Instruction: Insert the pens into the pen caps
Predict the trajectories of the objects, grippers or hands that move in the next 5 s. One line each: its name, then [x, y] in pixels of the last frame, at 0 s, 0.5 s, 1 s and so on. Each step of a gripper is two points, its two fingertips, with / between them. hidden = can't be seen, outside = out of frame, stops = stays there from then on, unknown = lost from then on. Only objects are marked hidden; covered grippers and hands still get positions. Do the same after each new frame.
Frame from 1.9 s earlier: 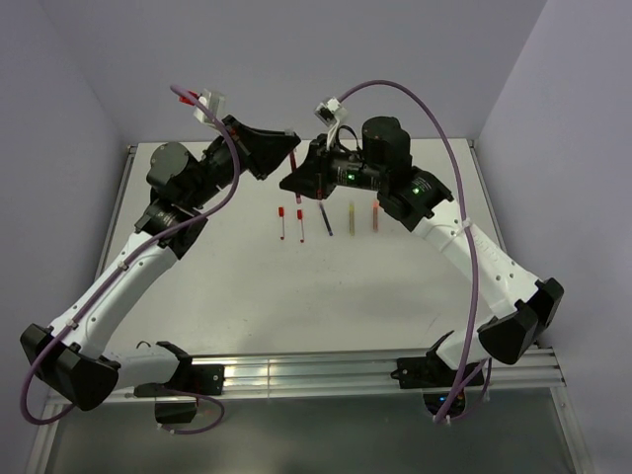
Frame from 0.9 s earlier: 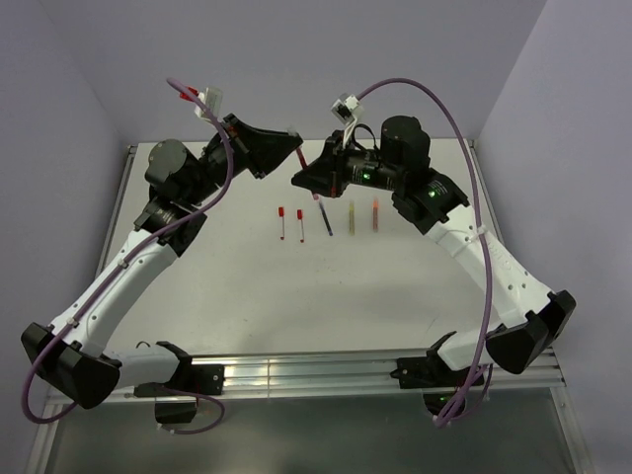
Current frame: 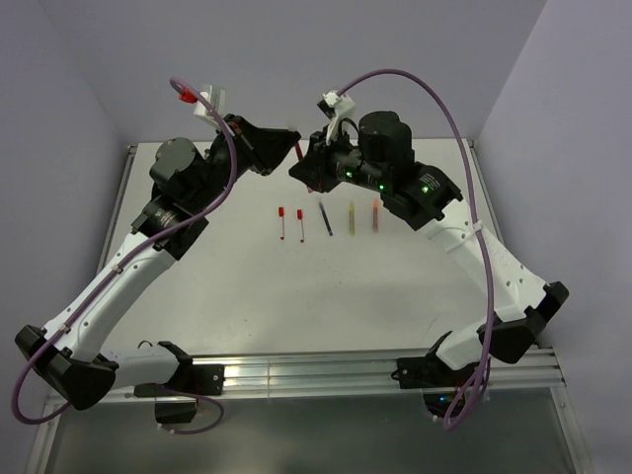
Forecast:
pink pen with clear cap: [301, 158] [333, 116] [324, 136] [316, 160] [309, 167] [306, 170] [305, 169] [304, 170] [303, 177] [305, 177] [309, 164]
robot's left gripper: [298, 135]/[300, 135] [313, 177]/[313, 177] [296, 177]/[301, 181] [279, 119]/[291, 129] [293, 123]/[304, 131] [300, 127]/[309, 133] [307, 131]/[311, 134] [311, 135]/[311, 136] [308, 145]/[308, 145] [309, 147]/[309, 148] [316, 123]/[317, 124]
robot's right gripper: [292, 167]/[293, 166] [311, 135]/[313, 135] [314, 126]/[315, 125] [301, 175]/[302, 174] [295, 181]/[296, 180] [290, 183]/[292, 182] [289, 182]/[291, 181] [291, 181]/[293, 180] [289, 189]/[290, 187] [289, 190]/[290, 189] [296, 168]/[297, 167]

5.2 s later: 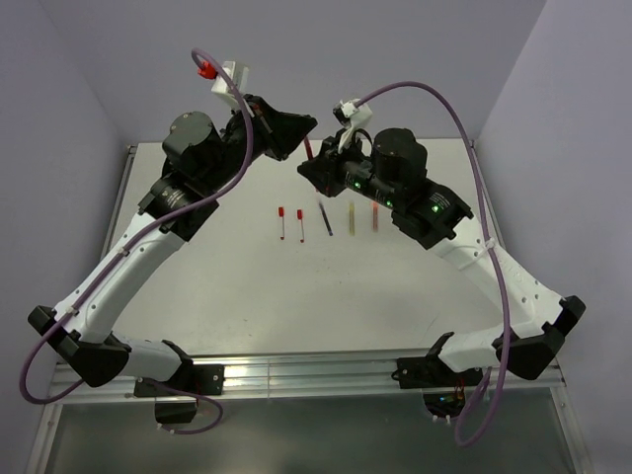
pink pen with clear cap: [311, 159] [313, 172] [315, 184] [317, 187] [313, 184] [292, 174] [267, 189] [259, 215] [258, 224] stops
robot's left gripper: [315, 121]/[316, 121] [320, 140]/[321, 140] [322, 155]/[322, 155] [321, 158]/[321, 159] [320, 155]/[321, 155] [288, 124]/[289, 125] [266, 180]/[267, 180] [259, 199]/[260, 199] [255, 207]/[264, 206] [253, 199]/[263, 198] [236, 157]/[248, 155]
robot's right gripper: [300, 164]/[301, 163] [302, 181]/[303, 180] [303, 193]/[303, 192] [304, 197]/[304, 196] [310, 177]/[314, 171] [330, 165]/[344, 156] [338, 165]/[355, 160] [336, 167]/[353, 162] [336, 168]/[353, 162] [335, 168]/[353, 162] [331, 168]/[359, 160]

